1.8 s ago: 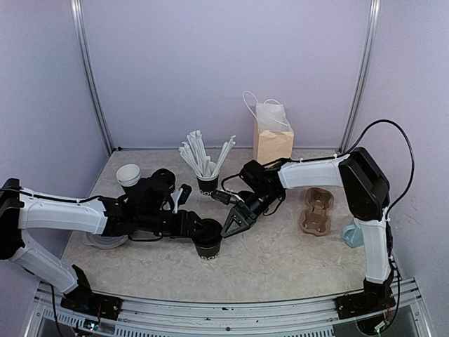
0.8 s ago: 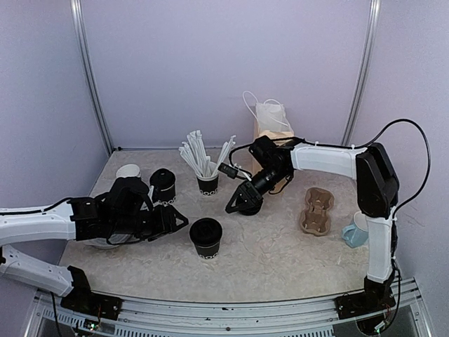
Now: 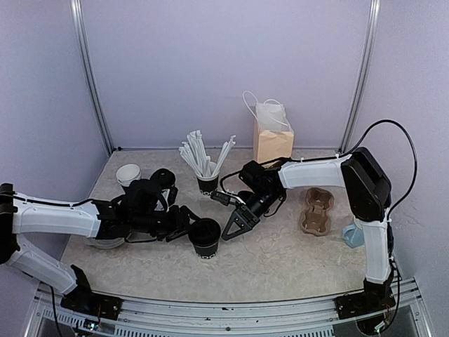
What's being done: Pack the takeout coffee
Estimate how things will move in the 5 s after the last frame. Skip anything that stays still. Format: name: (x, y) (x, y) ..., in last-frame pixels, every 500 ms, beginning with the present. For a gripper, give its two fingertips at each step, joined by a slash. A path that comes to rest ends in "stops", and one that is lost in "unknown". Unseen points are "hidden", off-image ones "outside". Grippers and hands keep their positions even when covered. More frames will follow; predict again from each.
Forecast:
robot's left gripper: (190, 230)/(202, 222) (184, 219)/(199, 211) (184, 233)/(196, 228) (188, 232)/(198, 228) (189, 232)/(198, 227) (183, 228)/(195, 224) (179, 188)/(202, 188) (144, 141)/(175, 141) (146, 163)/(172, 164) (148, 170)/(173, 170) (148, 171)/(173, 171)
robot's right gripper: (224, 239)/(224, 238) (226, 233)/(226, 231) (220, 223)/(221, 222) (218, 223)/(219, 224) (218, 226)/(219, 227) (218, 226)/(220, 226) (225, 217)/(226, 211) (233, 193)/(232, 169) (217, 230)/(212, 203) (211, 239)/(206, 213) (206, 237)/(202, 217)

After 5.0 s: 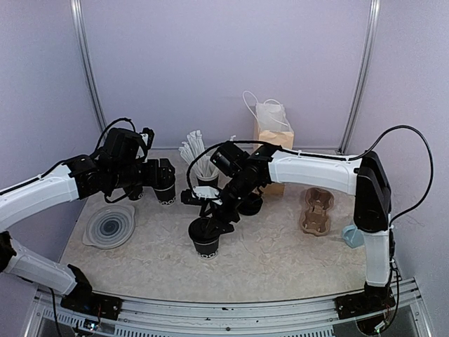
black lidded coffee cup: (205, 237) (191, 224) (176, 209) stops
brown paper bag: (272, 149) (272, 149) (272, 149) (272, 149) (272, 149) (272, 149) (274, 149) (276, 148) (290, 136) (276, 148) (254, 188)
robot's left gripper: (148, 171)/(173, 170) (143, 170)/(168, 169) (131, 172)/(156, 171) (130, 173)/(155, 171) (135, 170)/(160, 168) (141, 173)/(165, 171) (141, 172)/(165, 170) (142, 173)/(166, 171) (147, 172)/(169, 170) (139, 101)/(158, 103) (172, 111)/(190, 123)
robot's right gripper: (206, 237)/(202, 217) (191, 223)/(190, 205) (175, 209)/(178, 191) (173, 213)/(178, 191) (221, 137)/(226, 119) (269, 118)/(285, 105) (274, 122)/(288, 111) (285, 116)/(286, 115) (288, 94)/(289, 94) (296, 95)/(296, 95) (272, 136)/(272, 136)

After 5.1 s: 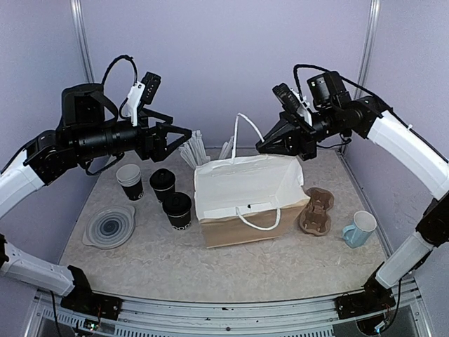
brown paper bag: (248, 199) (228, 223) (232, 223) (232, 222) (232, 222) (232, 222) (228, 220) (222, 219) (223, 215) (229, 210) (223, 213)
robot's left gripper: (172, 120)/(190, 133) (166, 132)/(181, 150) (194, 156)/(209, 175) (214, 152)/(226, 174) (241, 159)/(244, 177) (247, 175)/(247, 182) (242, 175)/(242, 175) (223, 169)/(227, 180) (231, 169)/(234, 187) (231, 166)/(234, 171) (229, 165)/(234, 175)
robot's right gripper: (259, 149)/(259, 149) (233, 177)/(233, 177) (232, 175)/(229, 171) (241, 168)/(238, 158) (244, 169)/(242, 160) (271, 156)/(269, 147) (299, 179)/(302, 171) (306, 195)/(310, 187) (302, 193)/(307, 186) stops

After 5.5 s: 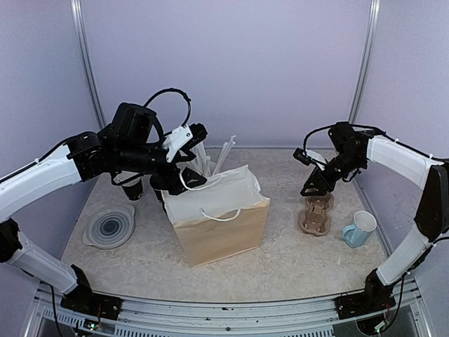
brown paper bag: (217, 215) (213, 220) (213, 220) (207, 225) (207, 226) (204, 227) (202, 226) (201, 227) (201, 227) (199, 223) (199, 223)
robot's left gripper: (195, 158)/(205, 181) (209, 166)/(224, 198) (189, 138)/(210, 167) (184, 139)/(205, 164) (181, 139)/(203, 163) (179, 156)/(199, 182) (183, 160)/(199, 188) (205, 166)/(211, 183) (204, 157)/(205, 159) (202, 155)/(202, 155) (201, 154)/(201, 154)
robot's right gripper: (303, 194)/(306, 187) (297, 187)/(300, 180) (247, 152)/(246, 140) (225, 181)/(220, 167) (212, 190)/(208, 178) (209, 181)/(209, 180) (210, 180)/(210, 179) (211, 184)/(211, 184) (210, 185)/(209, 184) (272, 170)/(271, 161) (317, 195)/(318, 193)

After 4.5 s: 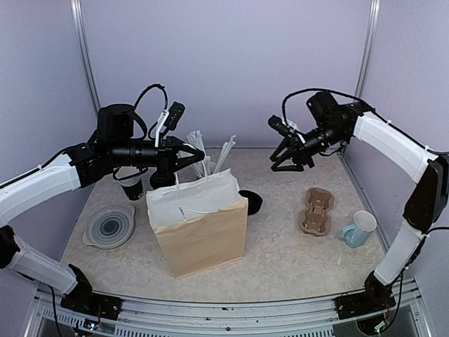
cardboard cup carrier: (317, 211) (316, 212) (314, 212) (312, 213) (311, 213) (311, 213) (311, 213) (310, 211) (302, 186) (265, 140) (266, 206)
robot's left gripper: (202, 155)/(202, 155) (201, 154)/(201, 154) (200, 155)/(200, 155) (200, 155)/(200, 155) (200, 155)/(201, 156) (200, 155)/(201, 156) (200, 155)/(201, 156) (200, 155)/(201, 156) (205, 161)/(205, 161) (210, 159)/(210, 159) (215, 158)/(215, 158)
robot's right gripper: (272, 170)/(271, 161) (317, 195)/(318, 193) (315, 197)/(315, 197) (293, 210)/(294, 209) (301, 202)/(304, 196) (309, 212)/(313, 206) (308, 214)/(312, 209) (309, 214)/(312, 210) (301, 188)/(303, 185) (270, 128)/(268, 124) (244, 143)/(241, 138)

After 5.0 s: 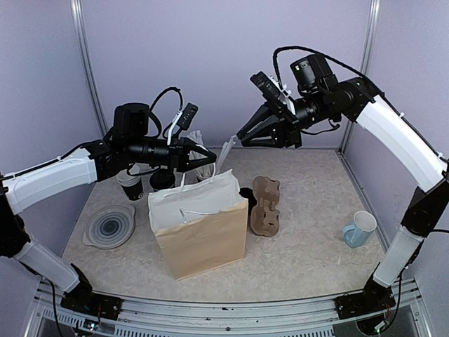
cardboard cup carrier: (265, 206) (276, 207) (276, 207) (278, 209) (279, 207) (284, 170) (287, 133) (281, 131) (278, 134) (273, 124) (241, 71)
robot's left gripper: (215, 158)/(215, 158) (213, 160)/(213, 161) (201, 142)/(211, 153) (191, 136)/(204, 148) (185, 133)/(199, 145) (191, 122)/(208, 142) (230, 125)/(245, 156) (261, 124)/(269, 148) (263, 122)/(268, 139) (266, 126)/(270, 137) (238, 83)/(244, 93)
robot's right gripper: (243, 142)/(240, 136) (285, 174)/(290, 163) (280, 217)/(292, 201) (272, 222)/(284, 207) (274, 224)/(282, 212) (283, 175)/(288, 169) (298, 135)/(289, 138) (297, 125)/(283, 129) (292, 129)/(277, 134) (294, 126)/(276, 132) (310, 104)/(289, 108)

